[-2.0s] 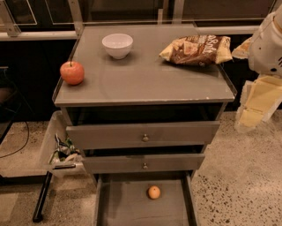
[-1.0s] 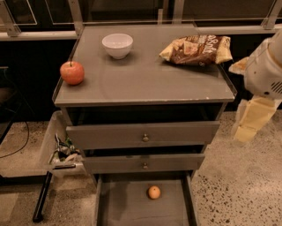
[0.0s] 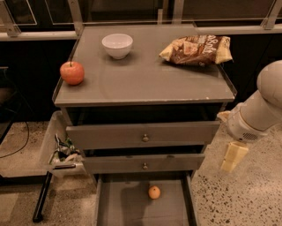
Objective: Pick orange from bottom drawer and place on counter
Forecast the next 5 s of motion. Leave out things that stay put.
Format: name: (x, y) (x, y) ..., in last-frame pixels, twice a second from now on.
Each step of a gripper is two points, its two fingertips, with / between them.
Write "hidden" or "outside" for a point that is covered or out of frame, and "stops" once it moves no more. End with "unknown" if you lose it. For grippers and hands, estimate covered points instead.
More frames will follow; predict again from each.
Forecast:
robot gripper: (217, 115)/(224, 173) (215, 118)/(221, 175) (210, 132)/(211, 185) (202, 144)/(202, 194) (196, 151)/(194, 199) (193, 156)/(189, 202) (190, 158)/(187, 204) (180, 165)/(177, 210) (173, 169)/(170, 213) (169, 172)/(167, 214) (169, 173)/(167, 214)

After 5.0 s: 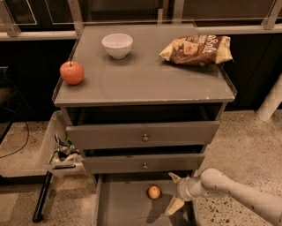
robot gripper: (169, 173)/(167, 214) (167, 175)/(164, 214) (165, 176)/(162, 211) (162, 177)/(159, 211) (157, 177)/(156, 212) (154, 177)/(154, 213) (153, 177)/(152, 213) (151, 181)/(151, 209) (149, 188)/(149, 202) stops

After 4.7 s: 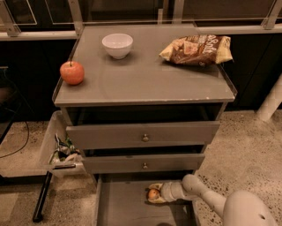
orange: (154, 194) (155, 194) (157, 194) (162, 189) (168, 184) (171, 180) (171, 178) (172, 170) (175, 159) (179, 143) (176, 132)
robot gripper: (149, 187)/(149, 200) (150, 187)/(150, 201) (152, 188)/(152, 201) (157, 182)/(157, 196) (161, 176)/(162, 192) (164, 172)/(166, 188) (163, 170)/(165, 187) (162, 162)/(165, 181) (163, 150)/(167, 171) (166, 135)/(170, 157) (163, 124)/(167, 146)

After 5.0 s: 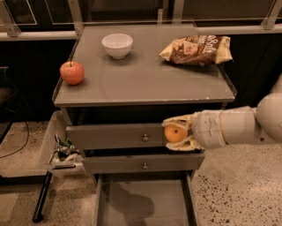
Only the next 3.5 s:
orange: (176, 132) (163, 102) (153, 81) (153, 76) stops
robot gripper: (163, 124)/(167, 146) (150, 94)/(155, 116) (141, 72)/(146, 93) (143, 66)/(146, 86) (143, 65)/(145, 83) (143, 65)/(143, 83) stops

